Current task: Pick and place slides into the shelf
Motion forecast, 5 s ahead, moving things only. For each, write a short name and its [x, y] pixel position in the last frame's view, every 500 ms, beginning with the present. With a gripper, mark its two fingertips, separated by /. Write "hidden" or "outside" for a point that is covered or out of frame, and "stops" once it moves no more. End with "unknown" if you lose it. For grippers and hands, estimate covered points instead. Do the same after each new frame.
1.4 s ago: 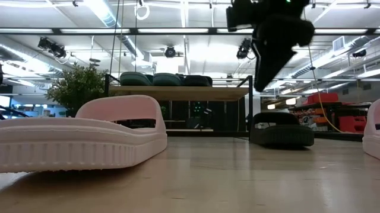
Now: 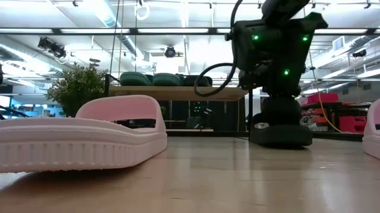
black slide sandal: [280, 130] [264, 91] [247, 52] [237, 44] [232, 58] [230, 65] [230, 70] [230, 73] [228, 73] [226, 73] [224, 73]
robot's right gripper: [272, 125]/[272, 116] [273, 124]/[273, 123] [237, 71]/[237, 70] [226, 38]/[226, 38] [232, 56]/[232, 55] [229, 67]/[229, 66] [229, 76]/[229, 75] [227, 77]/[227, 77] [218, 79]/[219, 79] [218, 82]/[219, 81] [222, 76]/[222, 76]

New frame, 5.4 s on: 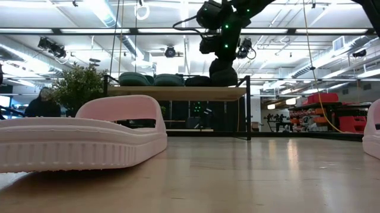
wooden shelf with black frame: [177, 106] [178, 106] [177, 106] [175, 106] [172, 106] [170, 106] [167, 105] [167, 105] [161, 104] stops
robot's right gripper: [222, 73]/[222, 73] [223, 70]/[223, 70] [222, 74]/[222, 73] [216, 82]/[217, 82] [215, 87]/[216, 87] [213, 89]/[213, 88] [210, 89]/[211, 89] [211, 88]/[212, 86] [209, 74]/[211, 74] [211, 76]/[214, 74] [212, 60]/[215, 59]

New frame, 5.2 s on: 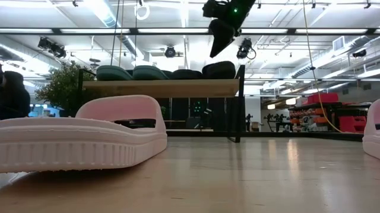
black slide sandal: [219, 70] [219, 71] [218, 72] [218, 72] [218, 72] [217, 73] [215, 74] [214, 72] [214, 72] [212, 71] [211, 70]
wooden shelf with black frame: [161, 104] [161, 104] [161, 104] [161, 104] [161, 104] [161, 105] [158, 105] [156, 104] [156, 104] [154, 104] [151, 104]
robot's right gripper: [211, 56]/[213, 55] [220, 64]/[220, 64] [218, 82]/[218, 82] [217, 74]/[217, 74] [214, 81]/[214, 81] [213, 83]/[213, 83] [212, 93]/[212, 93] [209, 78]/[209, 78] [213, 58]/[213, 58] [218, 51]/[218, 51] [211, 82]/[211, 82]

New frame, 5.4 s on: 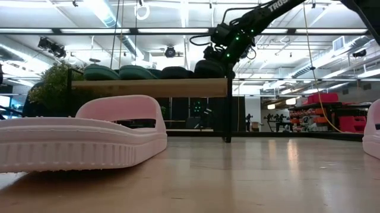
black slide sandal: [209, 69] [210, 70] [208, 69] [203, 67] [203, 67] [198, 67] [199, 66] [199, 66] [199, 66] [199, 66] [195, 67]
wooden shelf with black frame: [150, 104] [150, 103] [147, 103] [144, 102] [145, 102] [140, 102] stops
robot's right gripper: [207, 93]/[207, 93] [208, 71]/[208, 71] [200, 67]/[200, 67] [202, 69]/[202, 69] [204, 77]/[204, 77] [198, 76]/[198, 76] [200, 69]/[202, 69] [204, 43]/[206, 44] [234, 8]/[235, 14] [240, 52]/[240, 55] [176, 72]/[176, 72]

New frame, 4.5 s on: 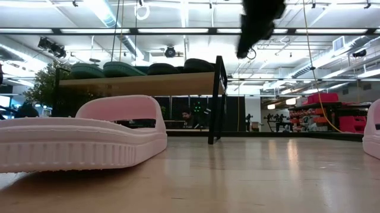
black slide sandal: [199, 66] [195, 67] [191, 67] [190, 67] [190, 67] [190, 67] [191, 67] [192, 66] [192, 66] [192, 66] [195, 68]
robot's left gripper: outside outside outside outside outside [155, 43]/[159, 41] [164, 76]/[170, 71] [174, 59]/[178, 53] [177, 41]/[179, 33] [178, 45]/[181, 38] [187, 104]/[188, 103]
robot's right gripper: [240, 52]/[240, 55] [176, 72]/[176, 72] [185, 55]/[185, 55] [202, 65]/[202, 66] [227, 72]/[227, 72] [246, 36]/[246, 36] stops

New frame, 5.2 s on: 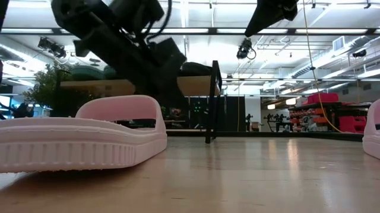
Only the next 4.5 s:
pink slide sandal: [81, 136] [81, 136] [81, 136] [81, 136] [81, 136] [81, 136] [81, 136] [81, 136] [83, 134] [94, 130]
robot's left gripper: [190, 109]/[190, 109] [199, 100]/[199, 100] [216, 79]/[216, 79] [204, 93]/[204, 93] [200, 98]/[200, 98] [188, 43]/[188, 43] outside [118, 66]/[101, 58] [132, 110]/[125, 115] [120, 111]/[118, 114]
robot's right gripper: [247, 35]/[247, 35] [246, 35]/[247, 35] [247, 36]/[247, 36] [245, 84]/[245, 84] [234, 81]/[234, 81] [233, 69]/[233, 69] [234, 69]/[234, 69] [227, 56]/[227, 56] [229, 60]/[229, 60] [231, 61]/[231, 61]

